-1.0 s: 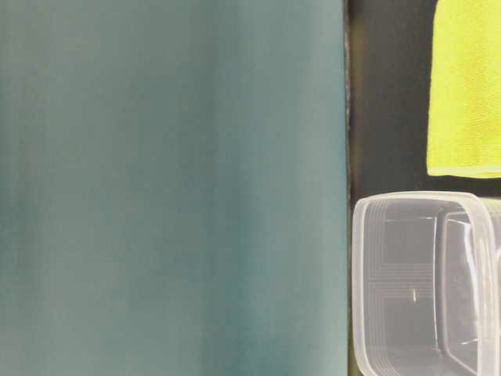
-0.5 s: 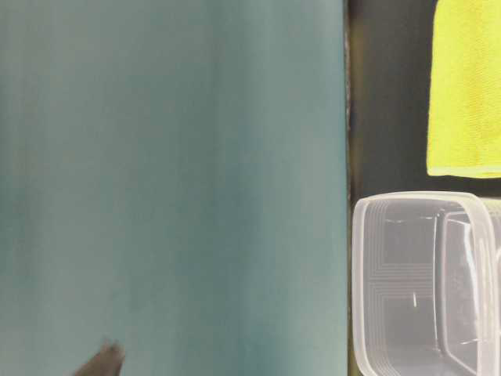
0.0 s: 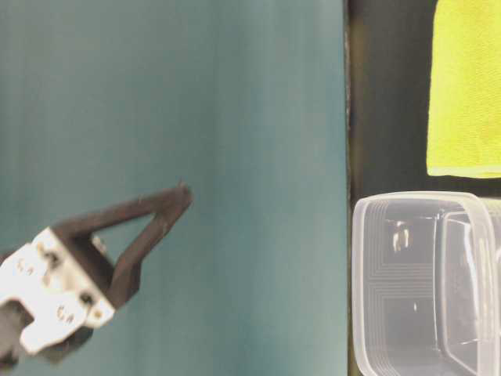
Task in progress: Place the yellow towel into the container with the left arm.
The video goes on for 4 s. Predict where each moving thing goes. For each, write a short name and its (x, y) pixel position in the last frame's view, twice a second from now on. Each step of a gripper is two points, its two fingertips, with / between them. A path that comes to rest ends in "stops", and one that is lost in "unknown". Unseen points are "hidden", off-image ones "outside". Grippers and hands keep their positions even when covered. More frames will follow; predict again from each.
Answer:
yellow towel: (472, 80) (472, 80) (472, 80) (473, 80) (405, 63) (375, 129) (355, 216) (363, 285) (452, 284)
black and white robot gripper: (189, 194)/(183, 186) (305, 88)/(300, 82) (467, 60)/(467, 54) (499, 57)/(499, 55) (376, 40)/(373, 36) (336, 115)/(332, 111) (318, 215)/(313, 210) (312, 296)/(302, 288) (344, 305)/(317, 285)

